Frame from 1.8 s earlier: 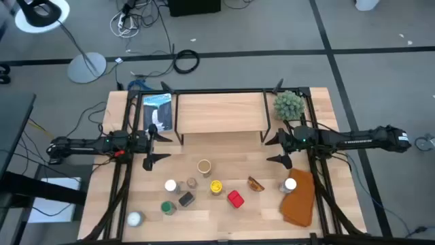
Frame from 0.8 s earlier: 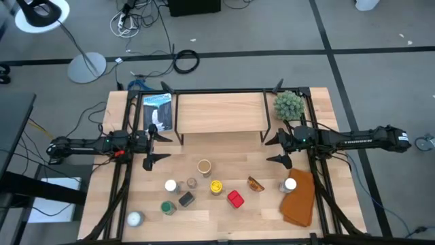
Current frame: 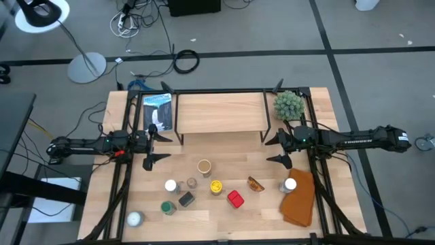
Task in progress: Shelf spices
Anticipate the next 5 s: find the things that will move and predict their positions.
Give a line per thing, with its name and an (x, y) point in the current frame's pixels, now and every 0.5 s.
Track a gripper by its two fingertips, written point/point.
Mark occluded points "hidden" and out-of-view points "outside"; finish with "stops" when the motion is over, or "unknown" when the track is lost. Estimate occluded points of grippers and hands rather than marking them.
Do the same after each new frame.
robot's right gripper: (266, 159)/(265, 145) (266, 159)/(265, 145) (266, 159)/(265, 145) (266, 159)/(265, 145) (266, 159)/(265, 145) (266, 159)/(265, 145) (266, 159)/(265, 145) (266, 158)/(265, 143) (265, 156)/(263, 142) (270, 168)/(264, 154) (268, 164)/(265, 147)

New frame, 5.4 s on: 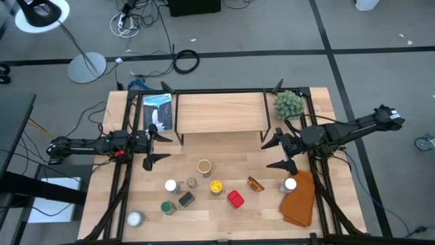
robot's right gripper: (266, 167)/(261, 149) (251, 163)/(249, 145) (240, 165)/(243, 148) (229, 186)/(233, 174) (230, 199)/(233, 189) (233, 204)/(236, 190) (232, 204)/(241, 185) (235, 206)/(245, 191) (232, 206)/(241, 192) (234, 204)/(240, 194) (239, 203)/(244, 192)

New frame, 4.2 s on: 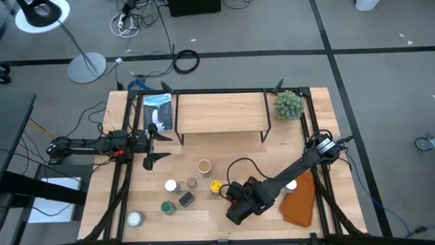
red-lidded spice container: (235, 199) hidden hidden hidden (245, 174) (250, 180) stops
robot's right gripper: (233, 206)/(240, 194) (236, 203)/(240, 194) (240, 201)/(243, 191) (243, 184)/(245, 172) (245, 149)/(246, 136) (253, 138)/(252, 127) (261, 140)/(260, 130) (257, 159)/(256, 151) (261, 171)/(259, 164) (256, 169)/(255, 162) (248, 174)/(247, 167)

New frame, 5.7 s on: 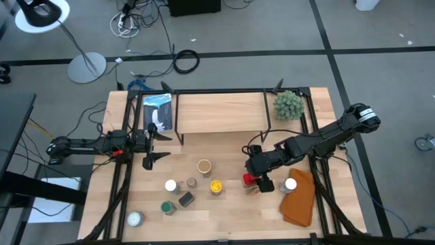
red-lidded spice container: (250, 180) (250, 180) (250, 180) hidden hidden hidden hidden (245, 95) stops
robot's right gripper: (249, 182)/(245, 167) (247, 186)/(243, 172) (251, 186)/(249, 172) (251, 185)/(249, 175) (249, 181)/(247, 170) (241, 150)/(240, 139) (240, 113)/(240, 103) (244, 98)/(245, 88) (243, 99)/(244, 88) (242, 98)/(243, 87) (243, 94)/(244, 83)

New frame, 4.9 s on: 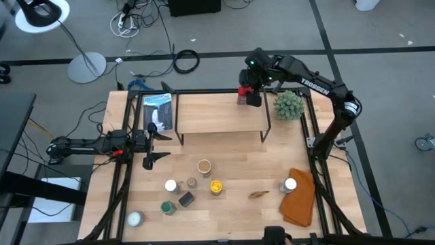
silver-lidded spice jar: (287, 186) (287, 186) (287, 186) (287, 186) (287, 186) (287, 186) (287, 186) (287, 186) (286, 183) (281, 177) (277, 172)
robot's right gripper: (243, 96)/(244, 84) (254, 100)/(257, 89) (261, 122)/(263, 115) (263, 148)/(266, 141) (277, 183)/(281, 176) (292, 190)/(296, 187) (298, 197)/(301, 195) (292, 197)/(294, 196) (284, 187)/(286, 186) (274, 178)/(274, 177) (276, 183)/(276, 183)

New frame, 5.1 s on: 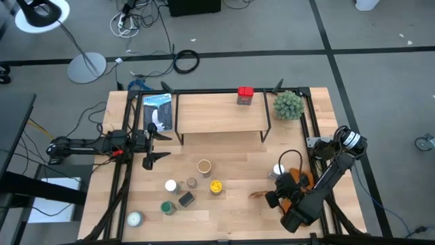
robot's right gripper: (278, 180)/(279, 180) (284, 178)/(284, 178) (277, 182)/(277, 182) (283, 172)/(283, 172) (290, 161)/(290, 161) (298, 161)/(298, 161) (304, 163)/(304, 163) (295, 183)/(295, 183) (277, 196)/(279, 195) (274, 198)/(282, 194) (275, 186)/(284, 182)

